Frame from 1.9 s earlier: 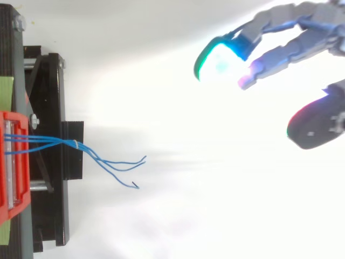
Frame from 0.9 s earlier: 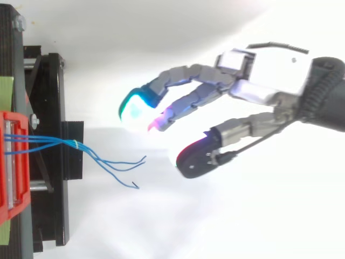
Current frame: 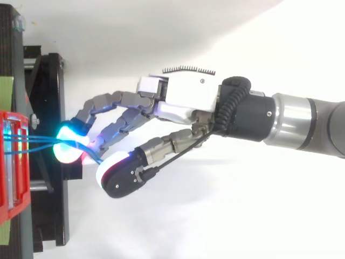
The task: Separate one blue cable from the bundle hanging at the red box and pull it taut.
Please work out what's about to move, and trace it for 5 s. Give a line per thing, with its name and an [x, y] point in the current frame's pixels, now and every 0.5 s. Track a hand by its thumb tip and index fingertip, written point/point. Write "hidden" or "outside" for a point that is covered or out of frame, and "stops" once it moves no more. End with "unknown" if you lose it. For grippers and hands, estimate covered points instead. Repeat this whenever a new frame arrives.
blue cable: [77, 145] [78, 151] [81, 135] [86, 127] [93, 122] [98, 120] [103, 118] [106, 118] [107, 121] [111, 118] [119, 113]
blue cable: [79, 147] [79, 152] [83, 137] [89, 129] [95, 124] [100, 122] [104, 120] [107, 120] [108, 124] [112, 122] [120, 116]
blue cable with hooked end: [80, 148] [81, 154] [85, 140] [90, 132] [95, 127] [99, 125] [104, 124] [106, 123] [107, 127] [109, 124] [116, 120]
robot hand: [101, 183]/[65, 159] [99, 200]/[59, 183] [98, 173]/[67, 163] [97, 158]/[75, 152] [95, 147]/[82, 145] [96, 140]/[85, 141] [97, 134]/[88, 138] [106, 138]/[96, 137] [110, 143]/[99, 142] [113, 151]/[100, 140] [117, 143]/[107, 135]

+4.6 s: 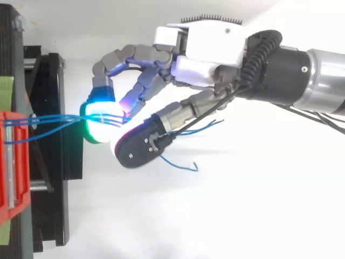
blue cable: [112, 117] [121, 112] [128, 108] [130, 107] [131, 106] [132, 104] [136, 103] [137, 104] [133, 107] [132, 105] [130, 105]
blue cable: [113, 121] [122, 115] [129, 110] [130, 109] [130, 110] [132, 111] [135, 108] [135, 108] [132, 113] [127, 123] [111, 137]
blue cable with hooked end: [109, 124] [118, 119] [125, 115] [128, 115] [128, 117] [129, 121] [118, 131] [109, 140] [106, 148] [101, 151] [93, 155]
robot hand: [114, 152]/[101, 139] [118, 140]/[108, 134] [120, 130]/[114, 131] [119, 123]/[116, 129] [120, 124]/[117, 129] [125, 133]/[119, 128] [133, 150]/[126, 128] [131, 142]/[126, 129] [121, 120]/[119, 130] [124, 132]/[119, 130] [130, 145]/[120, 131]

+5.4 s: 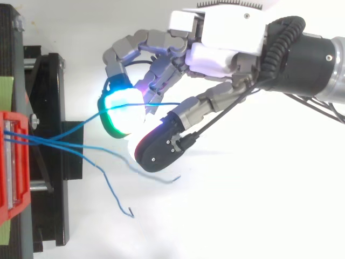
blue cable: [128, 105] [125, 108] [122, 112] [121, 117] [120, 119] [119, 120] [119, 122] [118, 124] [117, 126] [115, 125] [114, 122]
blue cable: [98, 148] [96, 152] [94, 157] [92, 160] [91, 163] [90, 165] [90, 166] [89, 166] [89, 166] [88, 164] [87, 161]
blue cable with hooked end: [86, 159] [84, 163] [82, 167] [80, 170] [79, 172] [79, 174] [78, 175] [78, 175] [77, 174] [77, 173] [78, 171]
robot hand: [134, 154]/[121, 132] [122, 129]/[117, 131] [117, 116]/[115, 131] [119, 122]/[114, 133] [118, 125]/[113, 134] [118, 126]/[112, 136] [118, 128]/[112, 136] [117, 130]/[112, 137] [117, 131]/[112, 137] [117, 130]/[112, 134] [115, 126]/[112, 131]

